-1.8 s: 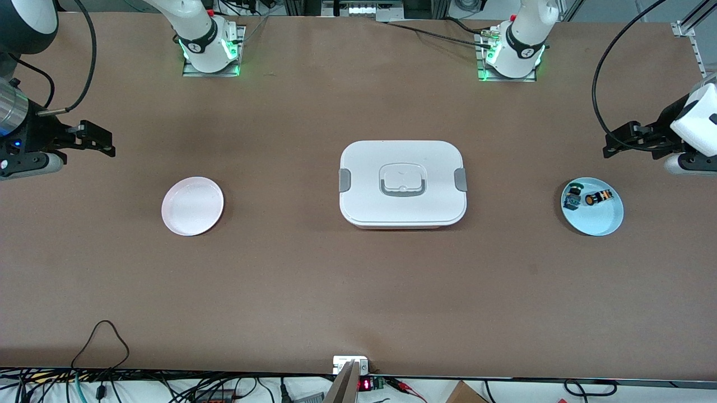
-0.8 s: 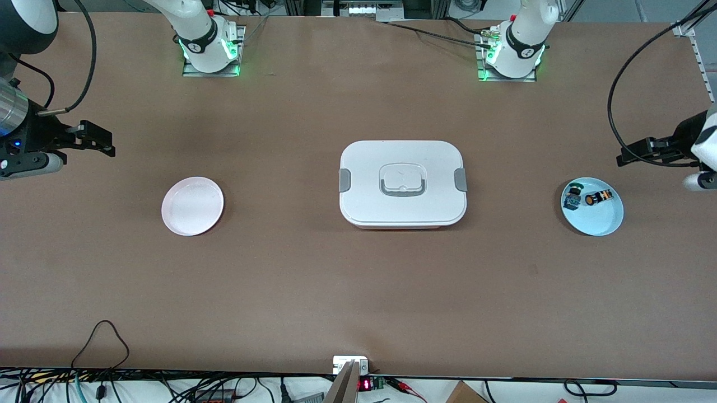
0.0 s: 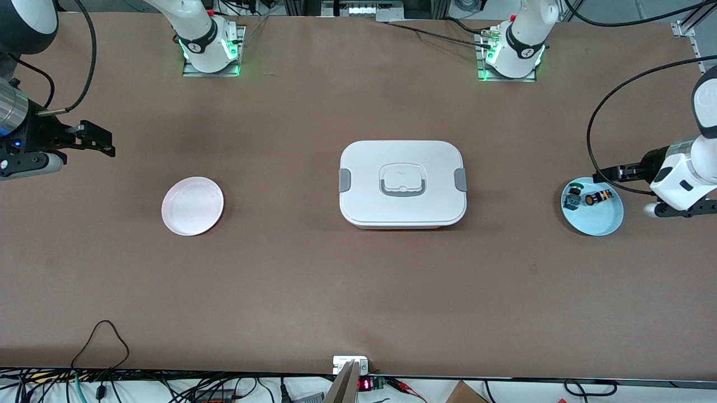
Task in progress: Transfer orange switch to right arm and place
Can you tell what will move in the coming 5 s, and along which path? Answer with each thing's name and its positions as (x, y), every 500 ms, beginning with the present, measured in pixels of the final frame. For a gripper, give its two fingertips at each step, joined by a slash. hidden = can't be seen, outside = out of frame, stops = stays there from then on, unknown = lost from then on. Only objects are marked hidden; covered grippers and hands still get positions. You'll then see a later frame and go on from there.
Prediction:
robot's left gripper: (594, 179)/(630, 176) (590, 186)/(623, 182) (593, 196)/(623, 192) (602, 202)/(632, 202) (598, 201)/(627, 202) (591, 201)/(618, 201) (592, 198)/(619, 198) (590, 199)/(617, 198) stops

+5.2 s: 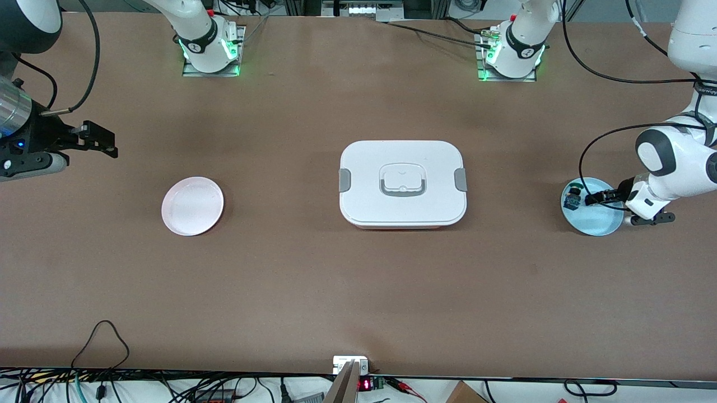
orange switch: (598, 197) (598, 197) (598, 198) (596, 198) (594, 198) (590, 192) (595, 187) (594, 178) (608, 165) (616, 154) (594, 155)
robot's left gripper: (587, 203)/(613, 200) (587, 203)/(612, 199) (586, 203)/(611, 198) (586, 203)/(610, 198) (583, 203)/(602, 199) (579, 195)/(598, 193) (583, 190)/(603, 188) (582, 182)/(603, 182) (596, 167)/(620, 168) (605, 156)/(629, 163) (580, 150)/(596, 173)

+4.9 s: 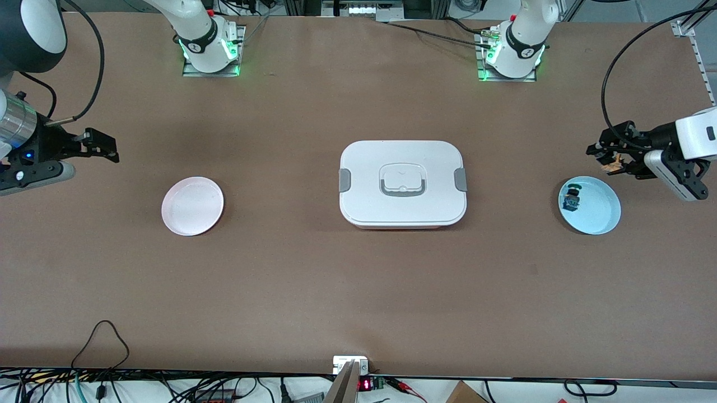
orange switch: (606, 157) (565, 151) (526, 139) (487, 139) (449, 140) (427, 151) (414, 151) (403, 150) (404, 155) stops
robot's left gripper: (588, 152)/(606, 170) (551, 137)/(558, 167) (517, 122)/(517, 158) (473, 122)/(468, 156) (445, 121)/(437, 153) (424, 131)/(416, 162) (404, 130)/(396, 160) (401, 131)/(393, 160) (401, 136)/(393, 165) stops
robot's right gripper: (72, 169)/(115, 159) (74, 165)/(116, 154) (90, 161)/(128, 148) (131, 159)/(156, 144) (197, 150)/(197, 135) (240, 147)/(220, 136) (313, 163)/(302, 155) (361, 159)/(356, 152) (381, 154)/(378, 149) (397, 158)/(397, 154) (411, 163)/(412, 161)

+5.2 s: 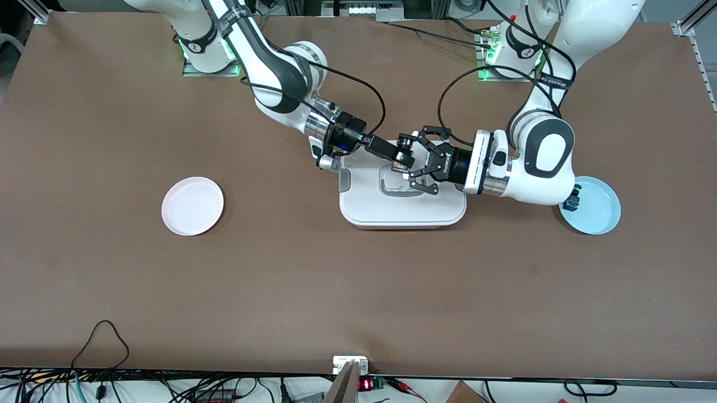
orange switch: (403, 156) (403, 156) (400, 157) (389, 166) (363, 183) (315, 191) (243, 168) (200, 127) (192, 102) (189, 104) (174, 116)
robot's left gripper: (398, 138)/(392, 168) (398, 139)/(391, 168) (402, 135)/(394, 174) (402, 140)/(395, 179) (424, 144)/(417, 183) (458, 145)/(449, 183) (485, 150)/(478, 187) (506, 151)/(502, 186) (534, 159)/(545, 189) (558, 162)/(585, 185) (554, 157)/(592, 163)
robot's right gripper: (413, 164)/(414, 163) (413, 165)/(414, 164) (410, 168)/(411, 167) (404, 173)/(405, 172) (378, 193)/(378, 193) (326, 206)/(326, 205) (249, 173)/(246, 169) (217, 130)/(212, 123) (212, 107)/(206, 98) (210, 109)/(204, 100) (187, 124)/(189, 116)

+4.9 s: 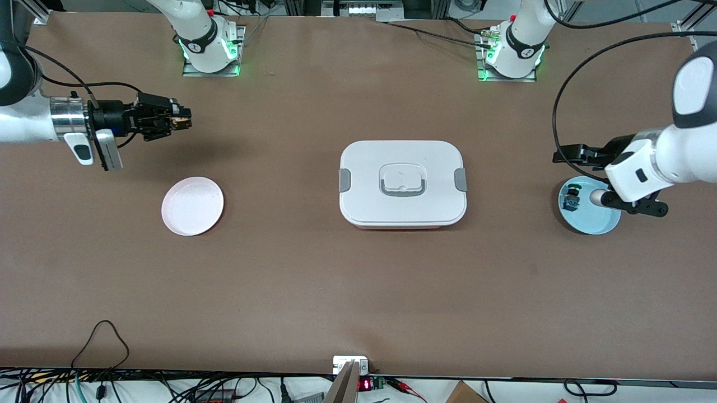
orange switch: (177, 114) (152, 128) (124, 141) (120, 147) (133, 160) (155, 173) (174, 184) (185, 190) (194, 197) (202, 200) (205, 203)
robot's left gripper: (555, 158)/(592, 166) (577, 144)/(621, 144) (609, 142)/(654, 141) (614, 139)/(660, 138) (616, 142)/(662, 142) (620, 145)/(665, 144) (617, 148)/(662, 150) (610, 135)/(655, 136) (609, 134)/(653, 135) (614, 135)/(658, 136) (614, 137)/(658, 137)
robot's right gripper: (192, 122)/(192, 113) (158, 135)/(167, 130) (119, 155)/(133, 152) (113, 159)/(128, 156) (126, 173)/(140, 170) (151, 186)/(164, 183) (169, 195)/(180, 193) (179, 200)/(190, 198) (188, 205)/(199, 203) (195, 208)/(205, 207) (200, 208)/(210, 207)

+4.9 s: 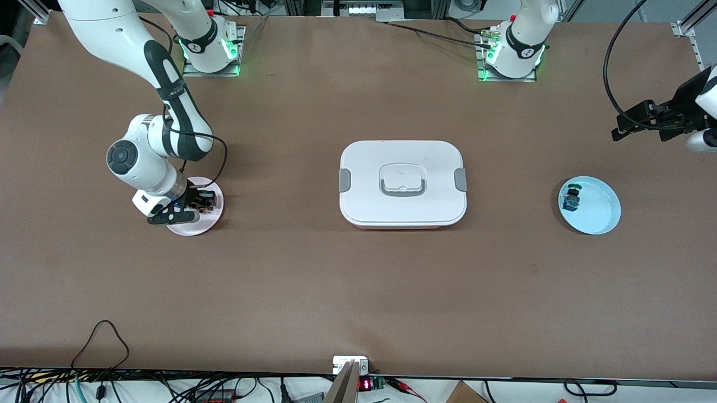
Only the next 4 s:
robot's right gripper: (200, 208)/(210, 207) (198, 208)/(211, 207) (194, 210)/(213, 208) (180, 202)/(205, 199) (133, 176)/(169, 167) (101, 163)/(141, 154) (85, 164)/(128, 154) (78, 166)/(120, 158) (84, 164)/(125, 156)

